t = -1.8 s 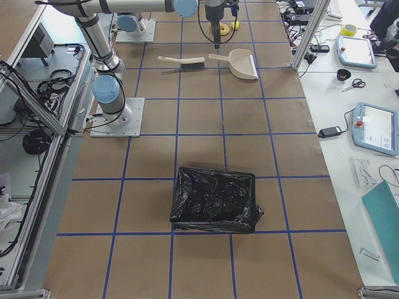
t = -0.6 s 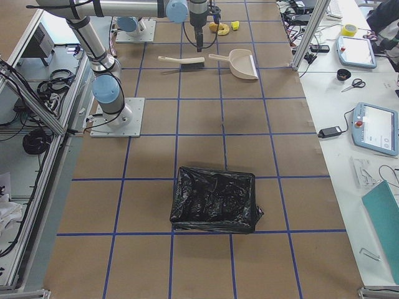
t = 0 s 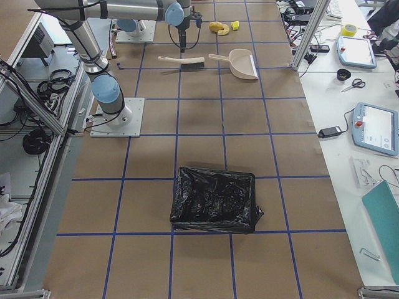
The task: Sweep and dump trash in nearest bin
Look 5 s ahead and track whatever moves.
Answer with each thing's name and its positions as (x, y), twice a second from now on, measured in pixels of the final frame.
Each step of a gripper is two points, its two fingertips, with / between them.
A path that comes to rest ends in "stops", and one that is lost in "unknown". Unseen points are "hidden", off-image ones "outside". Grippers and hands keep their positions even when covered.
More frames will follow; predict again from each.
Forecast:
robot's left gripper: outside (221, 2)/(221, 9) (223, 16)/(223, 24) (225, 33)/(226, 41) (220, 48)/(221, 57) (212, 53)/(212, 62) (213, 53)/(214, 62) (213, 56)/(214, 64) (213, 59)/(214, 65) stops
robot's right gripper: (175, 44)/(176, 54) (170, 50)/(171, 59) (167, 57)/(168, 65) (167, 58)/(168, 66) (165, 58)/(166, 65) (164, 60)/(165, 64) (165, 60)/(165, 63) (163, 58)/(163, 61) stops

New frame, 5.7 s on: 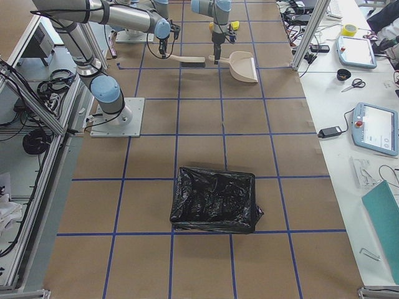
beige hand brush with black bristles: (185, 60) (185, 60) (186, 60) (188, 58) (193, 55) (198, 52) (211, 47) (214, 42) (211, 38) (208, 33) (208, 31)
beige dustpan: (240, 66) (241, 65) (243, 64) (245, 52) (248, 28) (252, 5) (234, 5) (227, 6) (226, 8) (225, 10) (225, 11)
robot's left gripper: (214, 56)/(215, 65) (214, 60)/(214, 65) (215, 61)/(215, 64) (223, 52)/(223, 55) (233, 22)/(233, 25) outside outside outside outside outside outside
robot's right gripper: (164, 56)/(164, 59) (165, 56)/(164, 58) (165, 56)/(164, 58) (165, 56)/(164, 58) (169, 53)/(168, 56) (180, 47)/(179, 50) (192, 41)/(192, 44) (193, 36)/(192, 38) (189, 29)/(187, 31) (189, 24)/(187, 26) (192, 21)/(190, 23)

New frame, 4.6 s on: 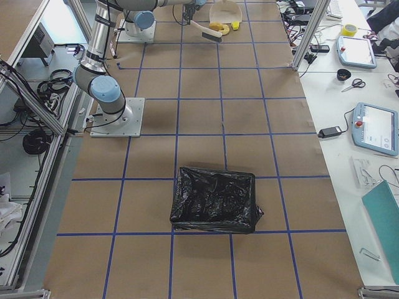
beige hand brush with black bristles: (208, 32) (208, 31) (209, 30) (208, 29) (206, 28) (204, 26) (203, 26) (206, 25) (211, 24) (217, 23) (220, 21)
brown bread roll: (216, 26) (216, 26) (216, 26) (216, 26) (216, 26) (216, 26) (216, 26) (216, 26) (218, 24) (222, 20) (223, 17)
golden croissant: (224, 30) (224, 30) (224, 30) (224, 30) (224, 30) (224, 30) (224, 30) (225, 30) (227, 28) (230, 25) (232, 21)
yellow sponge piece: (235, 26) (235, 26) (235, 26) (235, 26) (235, 26) (235, 26) (235, 26) (235, 26) (236, 25) (238, 22) (239, 18)
robot's right gripper: (190, 23)/(188, 25) (192, 21)/(190, 23) (194, 19)/(191, 21) (193, 18)/(191, 20) (191, 17)/(188, 19) (189, 15)/(187, 17) (188, 15)/(186, 17) (190, 15)/(188, 17) (197, 14)/(195, 17) (200, 14)/(198, 17) (200, 16)/(199, 19)

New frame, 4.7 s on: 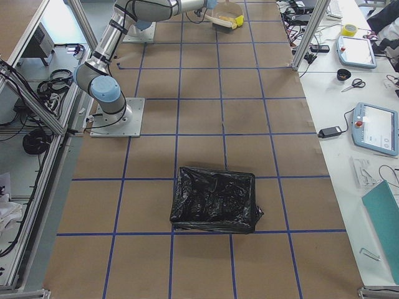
beige hand brush with black bristles: (219, 22) (221, 20) (222, 18) (223, 18) (225, 24) (218, 34) (206, 48) (197, 56) (192, 61) (190, 63) (189, 63)
brown bread roll: (223, 19) (223, 16) (224, 14) (224, 12) (224, 14) (223, 13) (221, 11) hidden hidden hidden hidden
golden croissant: (232, 23) (232, 20) (231, 16) (231, 14) (232, 16) (231, 15) (229, 13) hidden hidden hidden hidden
yellow sponge piece: (239, 21) (238, 16) (237, 12) (236, 8) (235, 8) (234, 7) (233, 5) hidden hidden hidden hidden
robot's right gripper: (200, 15)/(199, 18) (200, 17)/(200, 20) (202, 19)/(203, 22) (202, 23)/(203, 26) (205, 21)/(206, 24) (202, 30)/(202, 32) (185, 45)/(184, 48) (177, 53)/(176, 56) (172, 57)/(172, 59) (170, 58)/(170, 61) (169, 60)/(169, 62)

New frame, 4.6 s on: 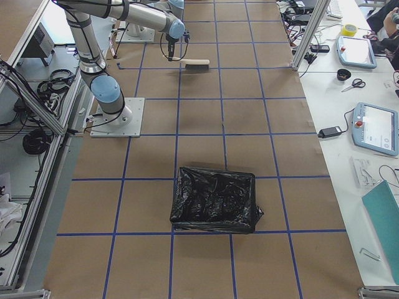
robot's right gripper: (170, 59)/(169, 61) (169, 60)/(169, 63) (170, 56)/(170, 64) (180, 44)/(180, 53) (189, 26)/(189, 36) (190, 21)/(192, 30) (201, 26)/(205, 37) (208, 33)/(211, 45) (210, 32)/(212, 44) stops

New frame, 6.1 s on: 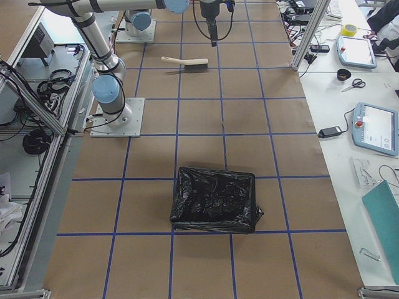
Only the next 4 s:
beige dustpan: hidden hidden hidden (253, 4) (247, 16) (241, 29) (236, 41) (241, 50) (245, 59)
robot's left gripper: outside outside outside outside (216, 8)/(216, 11) (209, 21)/(208, 23) (210, 34)/(210, 36) (216, 46)/(216, 48) (218, 54)/(218, 56)

